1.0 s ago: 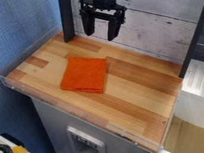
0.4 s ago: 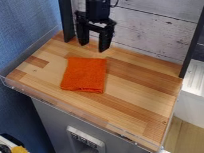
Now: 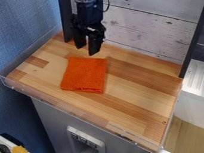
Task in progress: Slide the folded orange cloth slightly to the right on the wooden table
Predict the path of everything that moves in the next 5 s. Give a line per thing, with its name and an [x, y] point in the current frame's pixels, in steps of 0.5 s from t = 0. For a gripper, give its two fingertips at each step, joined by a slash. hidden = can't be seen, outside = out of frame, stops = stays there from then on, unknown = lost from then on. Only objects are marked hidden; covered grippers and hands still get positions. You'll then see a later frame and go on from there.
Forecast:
folded orange cloth: [84, 75] [84, 75] [84, 75] [84, 75] [84, 75] [91, 75] [93, 74] stops
black robot gripper: [80, 48]/[91, 55] [82, 55]/[86, 60] [87, 64]/[87, 67] [88, 73]/[88, 75] [90, 74]/[90, 76] [107, 73]/[109, 74] [121, 73]/[123, 74] [130, 72]/[133, 73] [122, 65]/[137, 69] [101, 59]/[122, 65] [78, 55]/[100, 62]

